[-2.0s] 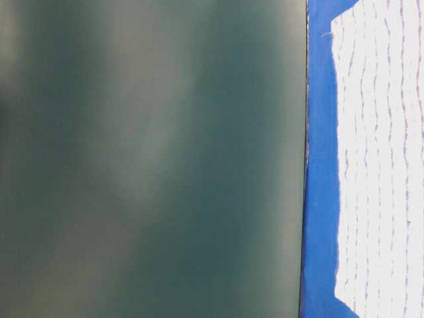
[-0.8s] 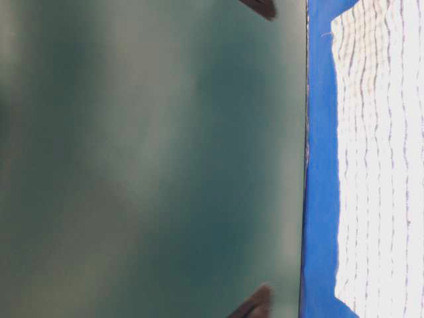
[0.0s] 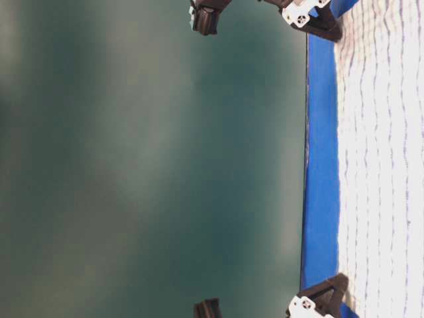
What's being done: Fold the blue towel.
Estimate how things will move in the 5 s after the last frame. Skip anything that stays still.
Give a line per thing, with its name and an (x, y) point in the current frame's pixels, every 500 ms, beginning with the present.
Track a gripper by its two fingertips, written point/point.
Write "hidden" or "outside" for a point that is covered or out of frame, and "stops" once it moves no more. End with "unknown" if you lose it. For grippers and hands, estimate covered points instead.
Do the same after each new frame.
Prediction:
white towel with blue stripes: (382, 158) (382, 158) (374, 158) (366, 158) (364, 160) (390, 163) (399, 160) stops
left gripper: (346, 278)/(341, 274) (343, 281)/(339, 278) (322, 282)/(318, 278) (302, 282)/(298, 279) (305, 297)/(300, 294) (326, 317)/(321, 316) outside outside outside outside (384, 315)/(366, 315)
right gripper: (338, 41)/(341, 35) (335, 38)/(338, 34) (312, 35)/(315, 31) (289, 32)/(292, 28) (294, 14)/(297, 10) outside outside outside outside outside outside

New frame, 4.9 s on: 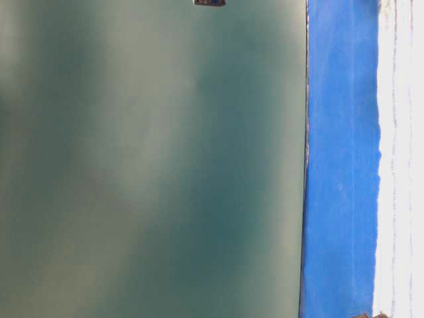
white towel with blue stripes: (401, 159) (401, 159) (397, 166) (351, 161) (323, 164) (326, 156) (331, 98) (339, 52) (357, 68) (367, 86) (370, 104)
left gripper: (384, 315)/(366, 315) outside (353, 315)/(349, 314) outside outside (271, 233)/(264, 229) (285, 87)/(277, 83) (315, 14)/(308, 13) (392, 50)/(386, 45) (381, 99)/(375, 89) (310, 156)/(304, 141)
right gripper: outside outside outside outside outside (221, 58)/(225, 54) (218, 97)/(221, 93) (227, 102)/(230, 98) (248, 116)/(252, 112) (244, 117)/(248, 113) (224, 110)/(227, 105)

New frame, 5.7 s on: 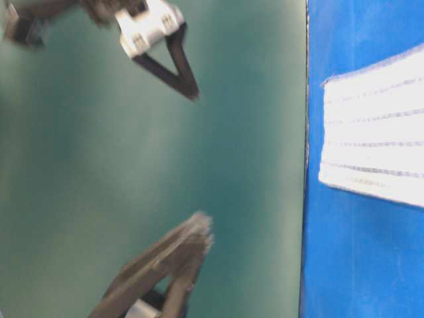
white towel with blue stripes: (376, 131) (376, 131) (376, 131) (376, 131) (376, 131) (376, 131) (372, 131) (367, 131) (358, 131) (357, 130) (369, 126)
left gripper: (211, 237)/(204, 215) (211, 230)/(204, 214) (211, 222)/(204, 214) (231, 209)/(224, 205) (278, 188)/(273, 183) (325, 167)/(322, 162) (327, 165)/(325, 161) (320, 168)/(318, 164) (301, 168)/(299, 164) (305, 172)/(301, 167) (353, 180)/(347, 174)
right gripper: (194, 100)/(197, 95) (202, 78)/(205, 73) (209, 57)/(213, 51) (232, 53)/(236, 47) (277, 74)/(281, 70) (322, 96)/(325, 92) (324, 101)/(327, 97) (315, 102)/(318, 99) (295, 97)/(299, 93) (295, 87)/(299, 83) (331, 70)/(335, 64)

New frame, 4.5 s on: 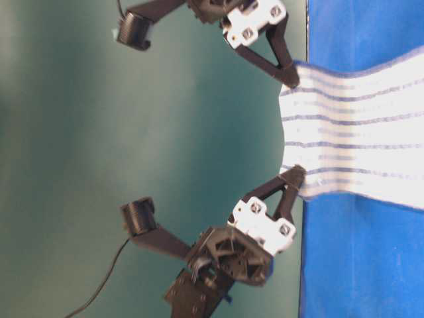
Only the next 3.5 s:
white towel with blue stripes: (356, 131) (369, 126) (393, 125) (397, 125) stops
left gripper: (305, 172)/(300, 167) (352, 180)/(346, 174) (405, 186)/(398, 179) (410, 196)/(399, 187) (347, 232)/(322, 216) outside outside outside
right gripper: (294, 87)/(298, 83) (330, 70)/(335, 65) (385, 61)/(390, 55) (386, 59)/(393, 51) (323, 51)/(337, 37) outside outside outside

